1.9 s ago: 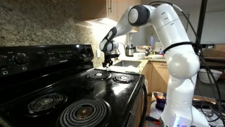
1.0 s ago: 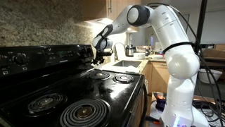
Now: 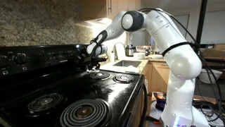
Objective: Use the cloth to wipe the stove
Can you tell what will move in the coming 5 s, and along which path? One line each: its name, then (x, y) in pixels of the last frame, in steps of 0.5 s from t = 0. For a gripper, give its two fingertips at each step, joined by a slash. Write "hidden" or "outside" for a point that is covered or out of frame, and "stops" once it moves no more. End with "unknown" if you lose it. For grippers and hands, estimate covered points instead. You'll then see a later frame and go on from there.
white cloth: (92, 71) (91, 71) (89, 72) (85, 75) (82, 78) (77, 82) (86, 84) (99, 82) (110, 79) (112, 80) (105, 82)
gripper: (95, 72)/(94, 72) (92, 72)/(92, 72) (89, 74)/(89, 74) (86, 76)/(85, 76) (80, 81)/(79, 81) (77, 85)/(76, 86) (87, 89)/(86, 89) (101, 86)/(101, 86) (112, 82)/(111, 82) (114, 82)/(113, 83) (108, 85)/(107, 86)

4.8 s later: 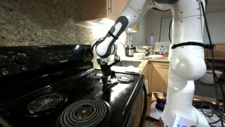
white cloth: (110, 81) (98, 85) (91, 88) (96, 89) (105, 87) (111, 86) (117, 85) (122, 84) (125, 82) (128, 79) (132, 77)
gripper: (112, 84)/(111, 84) (99, 87)/(98, 87) (91, 92)/(90, 92) (99, 93)/(98, 94) (108, 91)/(108, 92) (114, 88)/(113, 88) (120, 87)/(119, 87) (124, 86)/(124, 87) (127, 83)/(126, 83) (130, 80)/(129, 80) (132, 77)/(132, 78)

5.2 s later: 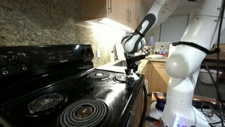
white cloth: (133, 76) (133, 69) (130, 65) (118, 71) (113, 74) (113, 76) (113, 77) (117, 76) (121, 76) (123, 76) (126, 76)
gripper: (133, 76)/(133, 77) (133, 68)/(132, 69) (131, 64)/(130, 65) (118, 70)/(118, 70) (110, 78)/(109, 78) (110, 77)/(110, 78) (114, 78)/(114, 78) (120, 76)/(119, 76) (122, 77)/(122, 77) (124, 77)/(124, 77) (127, 77)/(126, 77)

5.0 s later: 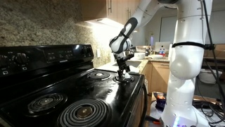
white cloth: (126, 76) (127, 78) (128, 79) (122, 80) (115, 79) (113, 76) (113, 74) (114, 73) (106, 71) (99, 69) (90, 70)
gripper: (127, 77)/(126, 77) (129, 77)/(129, 77) (130, 80)/(129, 80) (122, 80)/(122, 80) (116, 80)/(116, 80) (115, 77)/(114, 77) (119, 74)/(118, 74) (116, 73)/(115, 73) (107, 70)/(107, 70) (101, 69)/(100, 69) (91, 69)/(90, 69)

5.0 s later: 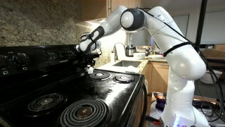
white cloth: (90, 70) (89, 71) (88, 72) (85, 74) (81, 78) (77, 80) (79, 79) (83, 76) (87, 72) stops
gripper: (91, 69)/(90, 69) (90, 71)/(89, 71) (89, 74)/(89, 74) (84, 78)/(84, 78) (79, 81)/(79, 82) (76, 83)/(75, 83) (79, 79)/(78, 79) (84, 76)/(83, 76) (88, 72)/(87, 73) (89, 71)/(88, 72) (88, 74)/(87, 74)

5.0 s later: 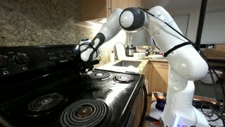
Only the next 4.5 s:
white cloth: (87, 72) (87, 73) (88, 72) (94, 70) (98, 69) (105, 70) (117, 71) (125, 72) stops
gripper: (88, 74)/(87, 74) (91, 73)/(90, 73) (93, 73)/(92, 73) (98, 71)/(97, 71) (100, 71)/(99, 71) (107, 72)/(107, 72) (117, 73)/(117, 74) (130, 74)/(129, 74) (120, 69)/(120, 69) (110, 60)/(109, 60)

